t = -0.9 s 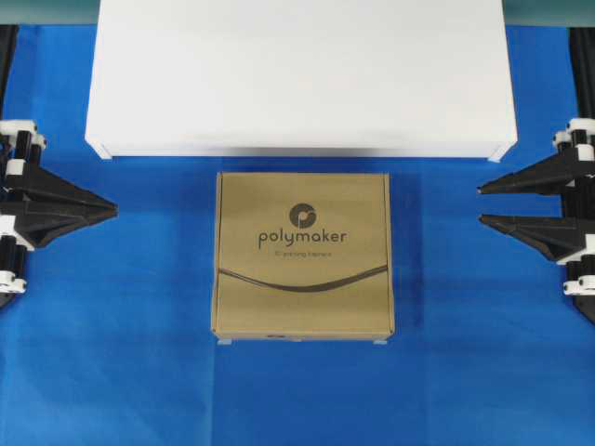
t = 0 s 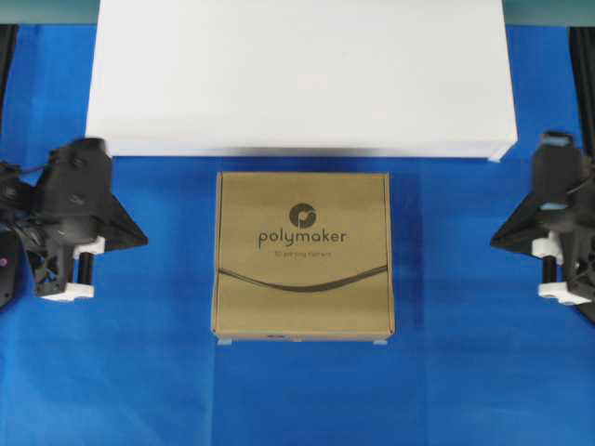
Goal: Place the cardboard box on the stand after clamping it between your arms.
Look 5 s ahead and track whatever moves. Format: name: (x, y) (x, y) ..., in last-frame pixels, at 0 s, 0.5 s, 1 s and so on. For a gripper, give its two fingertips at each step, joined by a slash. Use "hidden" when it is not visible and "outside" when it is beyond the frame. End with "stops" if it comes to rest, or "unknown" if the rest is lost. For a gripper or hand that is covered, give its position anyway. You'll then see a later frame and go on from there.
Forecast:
brown Polymaker cardboard box: (303, 256) (303, 256) (303, 256) (303, 256) (303, 256) (296, 253) (303, 237) (304, 230) (306, 201) (308, 165) (310, 126)
robot's left gripper: (152, 234)/(151, 241) (162, 220)/(158, 268) (186, 226)/(181, 287) (215, 225)/(212, 284) (233, 221)/(231, 279) (229, 217)/(228, 276) (230, 188)/(229, 255) (230, 175)/(230, 245) (231, 172)/(230, 243) (235, 139)/(235, 206) (238, 73)/(243, 139)
robot's right gripper: (486, 242)/(486, 241) (471, 266)/(476, 221) (445, 279)/(453, 220) (395, 278)/(404, 222) (375, 277)/(382, 221) (370, 275)/(377, 219) (383, 261)/(389, 198) (388, 255)/(395, 190) (390, 251)/(397, 184) (390, 212)/(394, 147) (391, 156)/(396, 94)

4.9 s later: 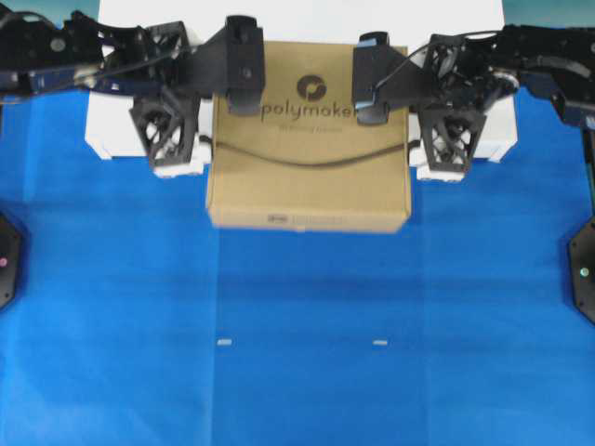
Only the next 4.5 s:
brown Polymaker cardboard box: (310, 137) (313, 82) (306, 45) (305, 47) (307, 55) (309, 58) stops
robot's left gripper: (237, 88)/(240, 154) (245, 27)/(252, 92) outside/(249, 58) outside/(250, 60) (243, 8)/(252, 67) (236, 10)/(246, 69) outside/(226, 57) outside/(184, 59) (150, 40)/(171, 108) unknown
robot's right gripper: (390, 166)/(394, 102) (389, 112)/(394, 52) (377, 64)/(383, 4) (374, 63)/(378, 4) (377, 81)/(381, 25) (385, 75)/(392, 19) (405, 73)/(416, 18) (445, 67)/(465, 10) (451, 94)/(481, 35) unknown

